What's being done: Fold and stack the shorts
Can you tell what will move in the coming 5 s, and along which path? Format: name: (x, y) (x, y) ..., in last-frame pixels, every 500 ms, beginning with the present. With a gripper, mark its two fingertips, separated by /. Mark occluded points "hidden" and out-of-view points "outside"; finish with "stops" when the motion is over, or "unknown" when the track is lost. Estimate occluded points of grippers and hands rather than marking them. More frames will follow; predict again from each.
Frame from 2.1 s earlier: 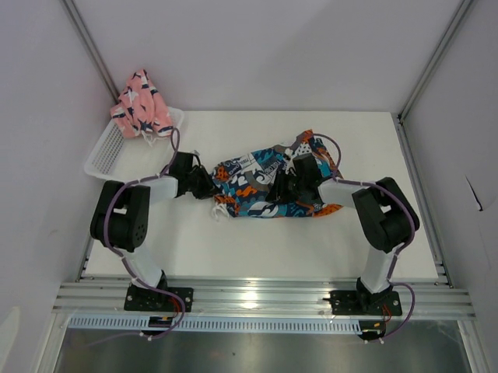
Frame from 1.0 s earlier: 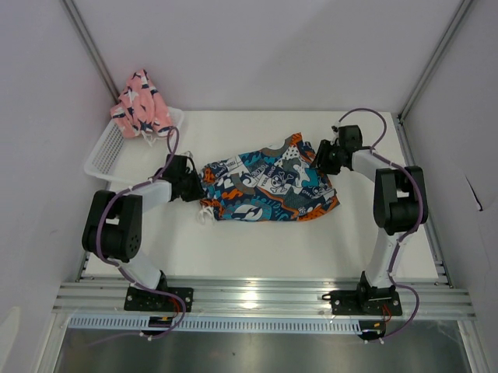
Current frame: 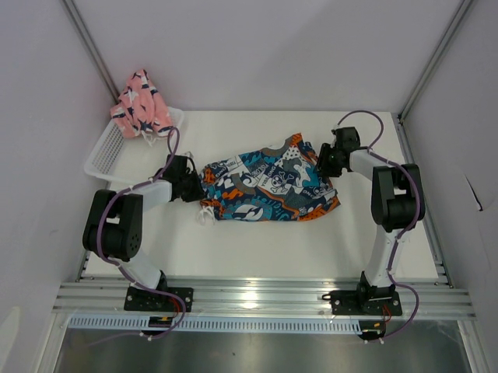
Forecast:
blue and orange patterned shorts: (270, 184) (270, 186) (272, 186) (272, 186) (272, 186) (272, 186) (272, 186) (272, 186) (272, 186) (271, 188) (270, 194)
robot's right gripper: (314, 172)/(322, 175) (318, 178)/(322, 178) (325, 177)/(325, 177) (329, 176)/(336, 177) (328, 182)/(340, 185) (326, 200)/(337, 205) (334, 202)/(334, 202) (337, 202)/(346, 206) (280, 183)/(289, 185) (232, 195)/(237, 197) (230, 224)/(234, 225)

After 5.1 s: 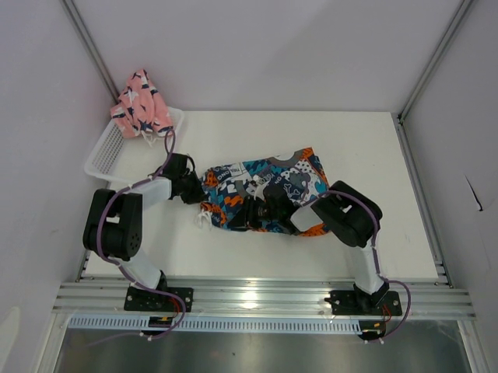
blue and orange patterned shorts: (270, 195) (270, 195) (270, 195) (273, 194) (266, 192) (258, 191) (249, 203) (248, 204) (248, 204) (251, 205) (253, 208)
robot's left gripper: (206, 200)/(207, 199) (204, 199)/(205, 199) (206, 198)/(208, 198) (208, 196)/(210, 195) (206, 182)/(208, 182) (200, 167)/(202, 167) (203, 174)/(205, 173) (200, 173)/(202, 173) (201, 172)/(203, 172) (211, 172)/(212, 172) (228, 175)/(230, 175)
robot's right gripper: (228, 225)/(231, 226) (233, 185)/(238, 187) (247, 169)/(251, 172) (252, 167)/(258, 172) (265, 180)/(268, 182) (249, 208)/(249, 208) (230, 216)/(230, 216) (241, 185)/(241, 185) (240, 166)/(240, 166) (240, 171)/(240, 171) (238, 174)/(238, 174)

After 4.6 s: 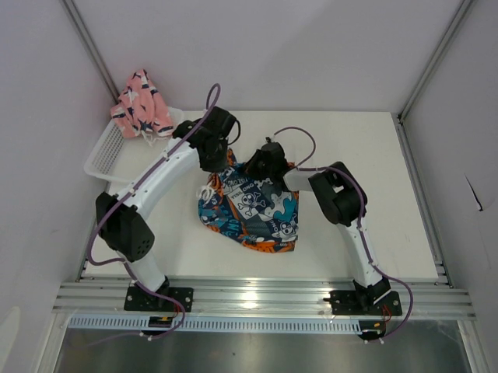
robot's left gripper: (217, 171)/(219, 171) (229, 175)/(231, 175) (229, 175)/(231, 175) (228, 171)/(230, 171) (227, 171)/(229, 171) (229, 171)/(231, 171) (233, 172)/(235, 172) (232, 172)/(234, 172) (237, 175)/(239, 175) (245, 180)/(246, 180) (253, 186)/(255, 186)
robot's right gripper: (239, 171)/(239, 171) (239, 175)/(239, 175) (244, 172)/(245, 172) (232, 212)/(232, 212) (227, 223)/(227, 223) (220, 226)/(220, 226) (221, 220)/(224, 222) (256, 183)/(265, 187) (294, 201)/(305, 205) (290, 206)/(300, 209) (288, 206)/(295, 208)

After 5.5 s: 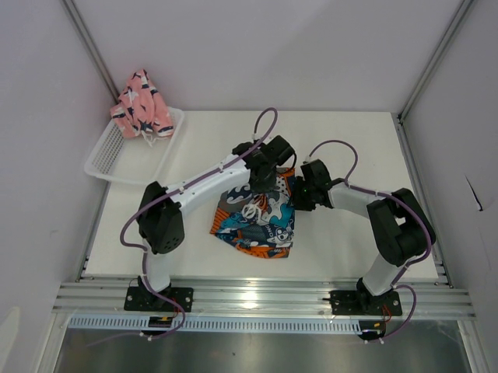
robot's left gripper: (264, 191)/(266, 191) (272, 199)/(273, 199) (279, 205)/(280, 205) (269, 204)/(286, 204) (254, 171)/(280, 166) (235, 183)/(259, 178) (251, 206)/(274, 209) (262, 220)/(284, 226) (262, 225)/(278, 230) (262, 226)/(280, 236) (262, 229)/(281, 241)
robot's right gripper: (288, 206)/(294, 207) (287, 205)/(293, 207) (286, 205)/(292, 206) (288, 203)/(297, 206) (297, 197)/(310, 202) (291, 194)/(303, 201) (278, 190)/(288, 195) (277, 188)/(284, 191) (277, 188)/(279, 188) (275, 185)/(276, 185) (269, 182)/(270, 182)

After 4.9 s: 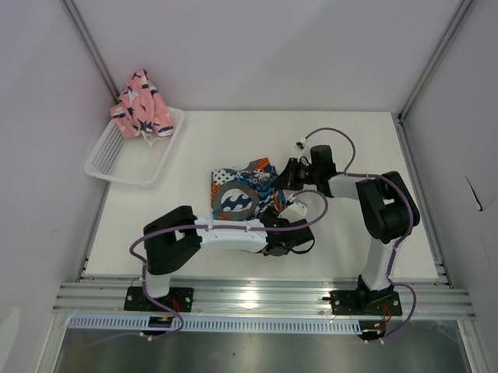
blue and orange patterned shorts: (251, 205) (248, 204) (248, 204) (250, 204) (250, 204) (249, 203) (248, 203) (244, 193) (265, 200) stops
robot's left gripper: (261, 227)/(280, 239) (262, 230)/(280, 242) (261, 224)/(283, 236) (226, 186)/(252, 188) (200, 189)/(225, 185) (189, 189)/(215, 182) (188, 190)/(214, 184) (189, 193)/(214, 187) (198, 195)/(222, 189) (216, 186)/(239, 183) (220, 185)/(243, 184)
robot's right gripper: (271, 185)/(272, 185) (266, 177)/(266, 177) (266, 178)/(276, 181) (273, 165)/(292, 174) (258, 210)/(276, 229) (249, 226)/(263, 248) (248, 216)/(259, 238) (259, 215)/(259, 215) (294, 207)/(312, 211) (294, 190)/(316, 195) (298, 200)/(322, 205)

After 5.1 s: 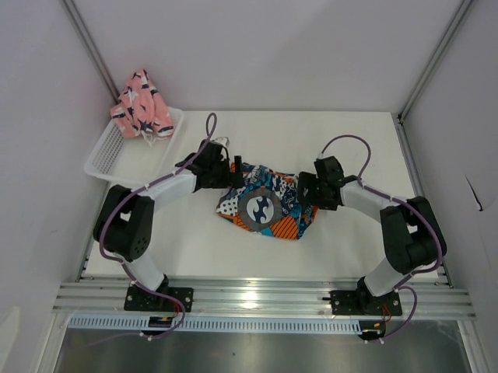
blue and orange patterned shorts: (267, 200) (265, 200) (267, 197) (276, 191) (280, 188) (280, 188) (280, 188) (296, 194) (327, 204) (342, 218) (348, 229)
robot's left gripper: (221, 185)/(243, 184) (221, 187)/(240, 186) (230, 184)/(237, 183) (232, 182)/(242, 182) (227, 176)/(246, 174) (216, 179)/(236, 174) (212, 180)/(232, 175) (211, 180)/(232, 175) (212, 186)/(233, 181) (227, 192)/(247, 189) (233, 193)/(253, 192)
robot's right gripper: (296, 202)/(319, 207) (291, 200)/(307, 203) (300, 197)/(300, 197) (306, 183)/(315, 185) (311, 165)/(334, 171) (266, 169)/(290, 167) (252, 168)/(275, 165) (256, 187)/(278, 182) (303, 207)/(328, 207) (318, 219)/(343, 226) (325, 228)/(350, 238)

